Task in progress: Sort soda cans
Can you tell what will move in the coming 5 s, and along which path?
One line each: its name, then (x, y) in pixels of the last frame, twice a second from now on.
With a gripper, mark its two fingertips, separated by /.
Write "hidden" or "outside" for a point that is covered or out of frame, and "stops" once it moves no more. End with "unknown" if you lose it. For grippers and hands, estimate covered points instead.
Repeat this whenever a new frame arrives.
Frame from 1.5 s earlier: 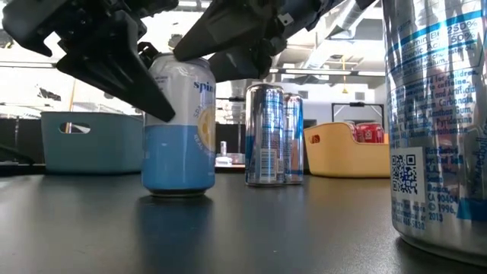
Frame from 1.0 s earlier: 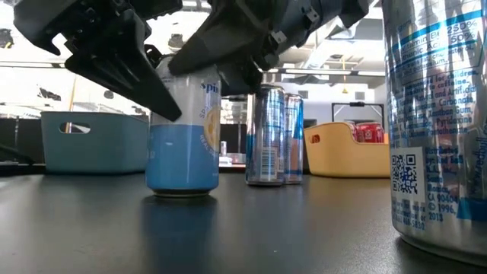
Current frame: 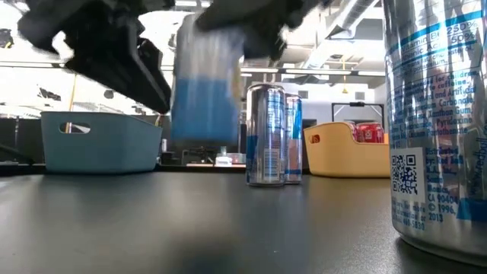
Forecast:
left gripper: (165, 111)/(170, 104) (183, 111)/(187, 106) (201, 112)/(204, 108) (212, 112)/(214, 109) (210, 114)/(213, 111) (207, 114)/(210, 111) (202, 114)/(205, 111) (201, 118)/(204, 114) (205, 117)/(209, 113) (208, 115)/(211, 112) (211, 112)/(215, 107)

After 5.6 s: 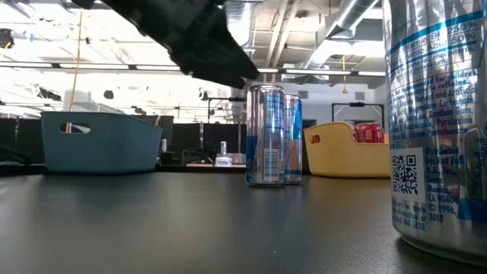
silver and blue Red Bull can: (266, 135) (269, 137) (266, 138) (208, 56) (149, 45) (142, 116) hidden hidden hidden hidden hidden
left gripper: (258, 76)/(244, 87) (280, 117)/(265, 116) (280, 111)/(264, 113) (218, 27)/(202, 30) (157, 27)/(140, 27) (151, 93)/(132, 91) (151, 122)/(132, 121) (153, 137)/(134, 135) (159, 123)/(141, 124) (167, 98)/(151, 103) (174, 73)/(161, 83)

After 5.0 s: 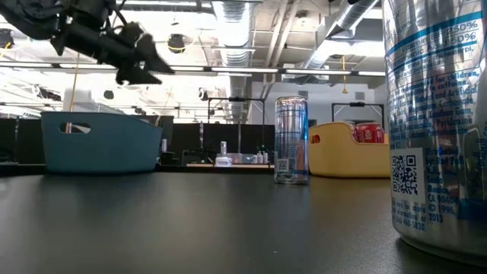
left gripper: (174, 73)/(161, 83) (205, 54)/(198, 72) (252, 66)/(243, 82) (288, 85)/(275, 98) (297, 93)/(283, 105) (295, 98)/(282, 108) (294, 102)/(282, 110) (293, 101)/(282, 109) (293, 100)/(282, 109) (294, 98)/(283, 108) (301, 99)/(289, 109)

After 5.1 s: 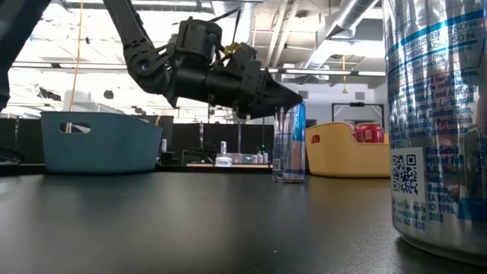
silver and blue Red Bull can: (288, 141) (288, 141) (256, 101) (189, 73) (151, 95) (139, 96) (122, 104) (112, 125) hidden hidden hidden
left gripper: (303, 99)/(291, 110) (303, 107)/(290, 113) (268, 69)/(252, 75) (200, 48)/(181, 52) (163, 71)/(143, 72) (151, 69)/(130, 69) (134, 78)/(114, 77) (124, 106)/(102, 104) (123, 125)/(102, 124) (125, 129)/(101, 128) (128, 129)/(99, 128)

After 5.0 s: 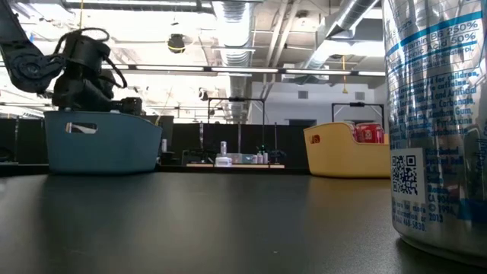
silver and blue Red Bull can: (444, 122) (444, 122) (444, 122) (444, 122) (444, 122) (444, 122) (447, 124) (440, 119) (393, 108) (264, 61) (177, 37)
left gripper: (128, 129)/(99, 128) (139, 78)/(112, 80) (149, 49)/(132, 55) (159, 34)/(158, 47) (157, 23)/(170, 42) (170, 40)/(178, 54) (170, 41)/(178, 55) (170, 44)/(177, 57) (169, 48)/(174, 59) (154, 39)/(155, 50) (132, 20)/(126, 32)
right gripper: outside outside outside outside outside outside outside outside (349, 55)/(364, 64) (255, 32)/(277, 44) (173, 20)/(192, 33)

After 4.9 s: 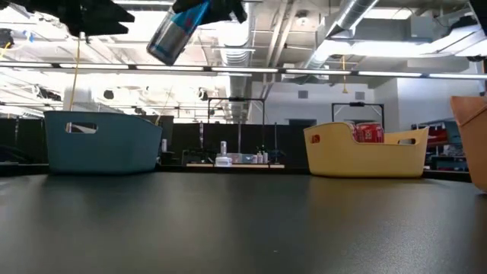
silver and blue Red Bull can: (178, 29) (172, 70) (176, 72) (219, 42) (227, 26) (240, 35) (259, 31) (277, 24) (276, 36) (274, 48) hidden
blue plastic bin: (103, 142) (103, 142) (103, 142) (103, 142) (103, 142) (116, 142) (144, 139) (175, 136) (189, 138) (202, 139) (207, 140)
left gripper: (135, 19)/(128, 30) (123, 25)/(116, 37) (123, 59)/(110, 65) (130, 113)/(123, 112) (132, 132)/(128, 128) (149, 131)/(147, 126) (181, 125)/(179, 120) (214, 113)/(212, 108) (213, 93)/(216, 85) (213, 72)/(219, 62) (200, 78)/(202, 70)
right gripper: (174, 10)/(193, 24) (169, 59)/(187, 70) (174, 61)/(191, 70) (216, 30)/(233, 40) (224, 11)/(242, 24) (236, 22)/(254, 30) (255, 19)/(272, 25) (273, 11)/(291, 17) (271, 22)/(290, 27) (270, 32)/(289, 37) (254, 75)/(274, 79)

